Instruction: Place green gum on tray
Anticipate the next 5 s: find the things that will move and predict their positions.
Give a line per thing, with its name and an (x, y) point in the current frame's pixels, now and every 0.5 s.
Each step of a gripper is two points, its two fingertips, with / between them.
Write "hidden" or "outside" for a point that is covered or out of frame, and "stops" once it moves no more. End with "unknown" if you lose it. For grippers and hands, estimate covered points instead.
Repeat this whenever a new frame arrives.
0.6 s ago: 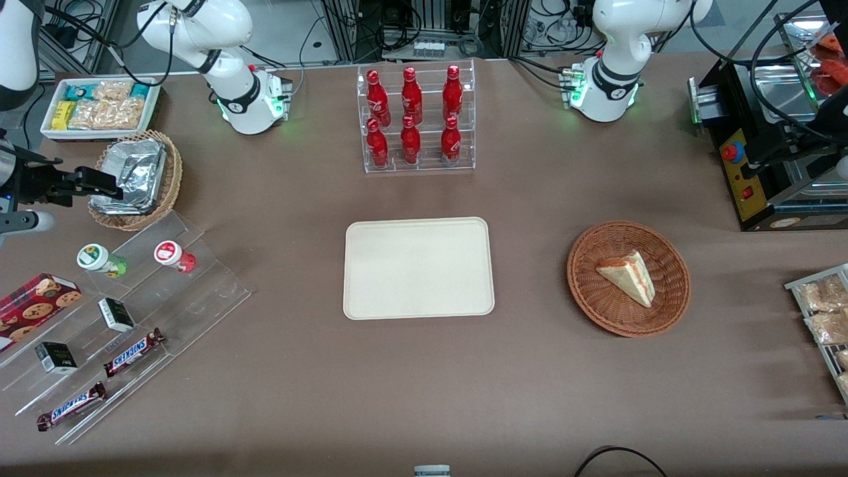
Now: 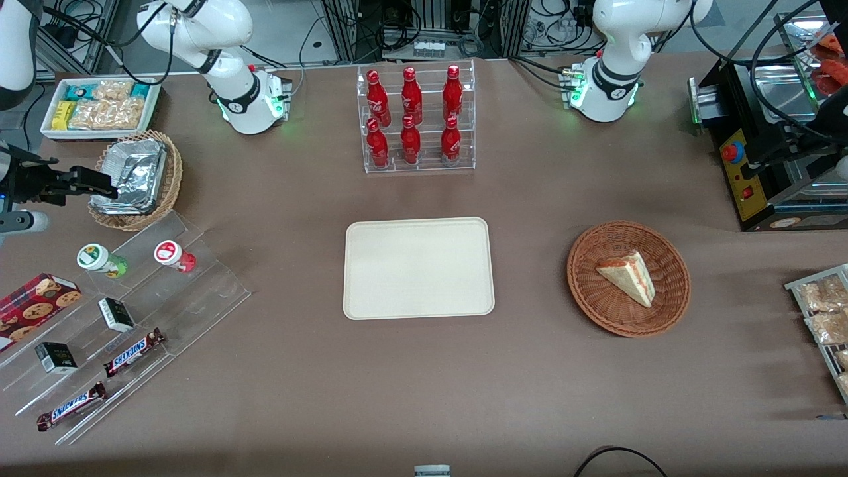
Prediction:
green gum bottle with white lid: (101, 260) (101, 260) (101, 260) (101, 260) (101, 260) (101, 260) (117, 255) (136, 250) (184, 243) (255, 234) (323, 233)
gripper: (68, 201)/(116, 195) (60, 230)/(106, 212) (51, 263)/(90, 232) (62, 274)/(97, 243) (72, 277)/(105, 247) (82, 274)/(112, 246) (90, 265)/(109, 247) (100, 258)/(120, 239) (164, 253)/(187, 238) (248, 238)/(273, 228) (322, 232)/(346, 229)

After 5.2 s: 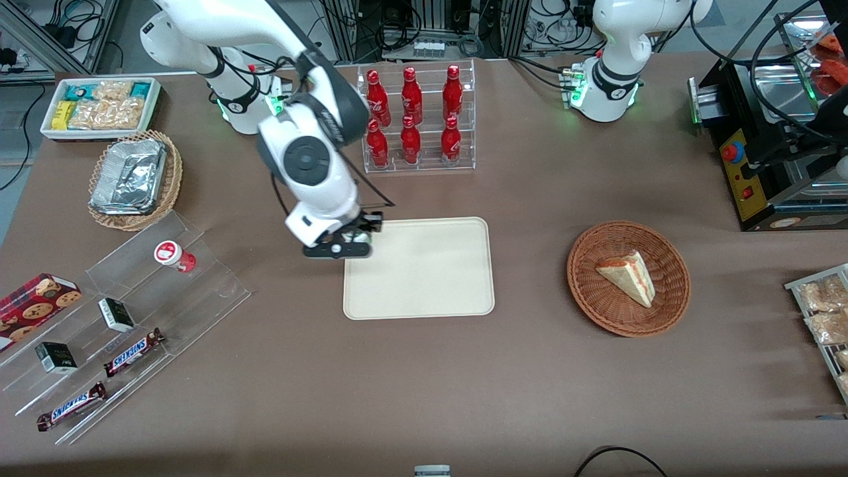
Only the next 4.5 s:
green gum bottle with white lid: (350, 235) (395, 242) hidden hidden hidden hidden (413, 260) stops
gripper: (346, 234)/(370, 233) (390, 244)/(413, 246) (404, 254)/(425, 256) (403, 257)/(424, 259) (400, 259)/(430, 262) (397, 257)/(432, 259) (356, 244)/(395, 240) (293, 245)/(334, 236) (196, 259)/(238, 248) (132, 239)/(175, 231)

